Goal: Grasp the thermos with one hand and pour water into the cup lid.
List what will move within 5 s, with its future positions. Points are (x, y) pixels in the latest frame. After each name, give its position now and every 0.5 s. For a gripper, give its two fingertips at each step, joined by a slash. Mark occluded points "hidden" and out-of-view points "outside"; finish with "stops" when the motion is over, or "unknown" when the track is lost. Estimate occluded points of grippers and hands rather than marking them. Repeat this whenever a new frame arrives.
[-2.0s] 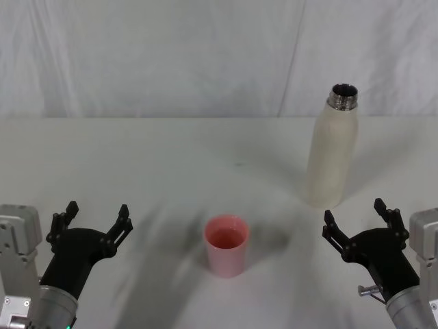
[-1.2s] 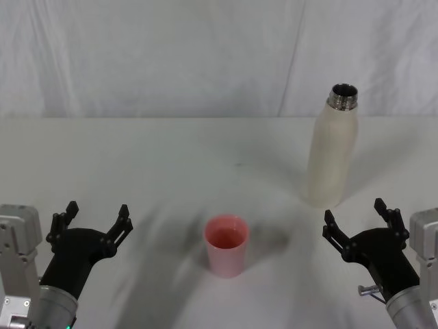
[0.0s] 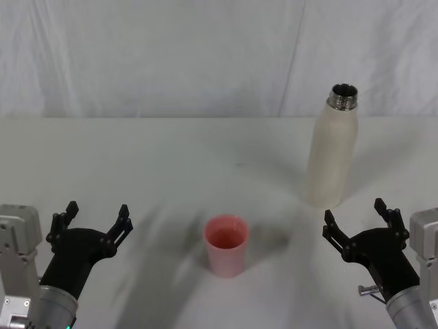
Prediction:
robot's right gripper: (328, 209)/(375, 200) (328, 209)/(375, 200) (328, 209)/(375, 200) (328, 209)/(375, 200) (329, 202)/(375, 192) (328, 187)/(370, 179) (325, 176)/(365, 168) (316, 173)/(354, 165) (316, 171)/(354, 164) (316, 169)/(353, 162) (315, 166)/(351, 159)

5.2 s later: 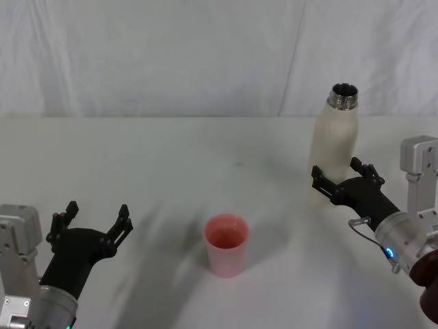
cream thermos bottle: (333, 149) (334, 145) (332, 144) (328, 143) (328, 143) (328, 143) (329, 141) (336, 140) (342, 147) (346, 159) (337, 170)
robot's right gripper: (314, 166)/(351, 159) (313, 161)/(349, 155) (306, 159)/(341, 153) (302, 158)/(337, 152) (302, 158)/(336, 152) (302, 159)/(336, 152) (302, 158)/(336, 152) (311, 153)/(347, 144) (318, 165)/(356, 147) (328, 177)/(368, 158) (326, 188)/(363, 161)

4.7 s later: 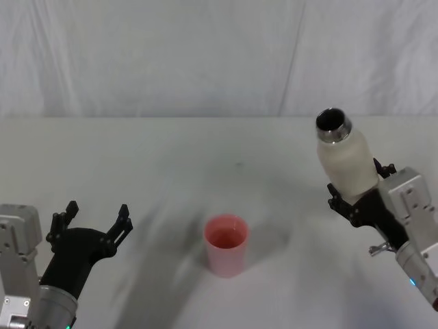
cream thermos bottle: (348, 164) (331, 174) (313, 183) (306, 186) (302, 187) (297, 183) (290, 180) (290, 181) (291, 184) stops
robot's right gripper: (330, 183)/(370, 161) (320, 194)/(354, 164) (313, 197)/(340, 163) (310, 196)/(332, 161) (303, 196)/(322, 160) (300, 192)/(317, 156) (293, 187)/(308, 151) (292, 188)/(306, 152) (293, 190)/(306, 155) (295, 192)/(307, 156) (297, 191)/(308, 156)

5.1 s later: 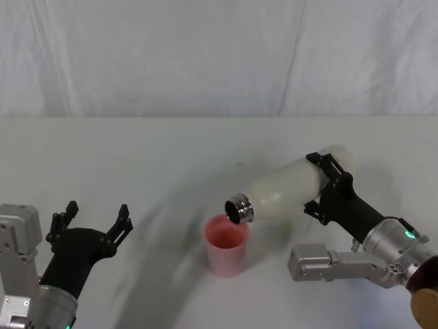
robot's right gripper: (296, 190)/(308, 155) (297, 189)/(308, 153) (299, 187)/(309, 152) (299, 185)/(310, 150) (298, 184)/(308, 149) stops

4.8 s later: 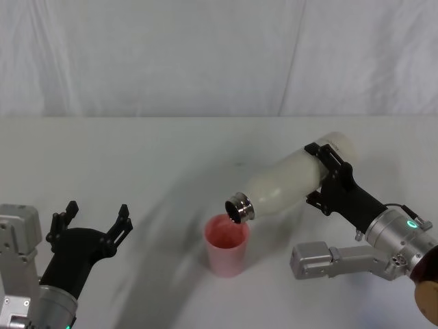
cream thermos bottle: (292, 178) (292, 178) (292, 178) (292, 179) (292, 179) (290, 180) (289, 182) (288, 184) (289, 182) (292, 175) (312, 148)
robot's right gripper: (298, 181)/(306, 146) (297, 182)/(306, 147) (297, 183)/(306, 148) (297, 182)/(305, 147) (297, 182)/(305, 148) (296, 183)/(304, 149) (295, 185)/(303, 151) (295, 186)/(302, 152) (295, 186)/(303, 151) (294, 182)/(307, 145) (299, 162)/(329, 127)

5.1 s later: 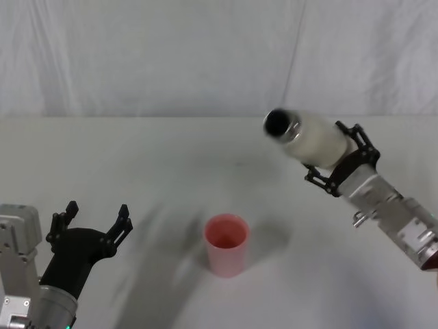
cream thermos bottle: (318, 142) (335, 128) (336, 133) (336, 139) (335, 145) (335, 149) (333, 150) (331, 151) (330, 151) stops
robot's right gripper: (303, 155)/(337, 122) (313, 142)/(351, 121) (309, 152)/(344, 136) (307, 160)/(340, 146) (309, 165)/(342, 152) (310, 171)/(342, 160) (310, 168)/(343, 157) (306, 167)/(339, 156) stops

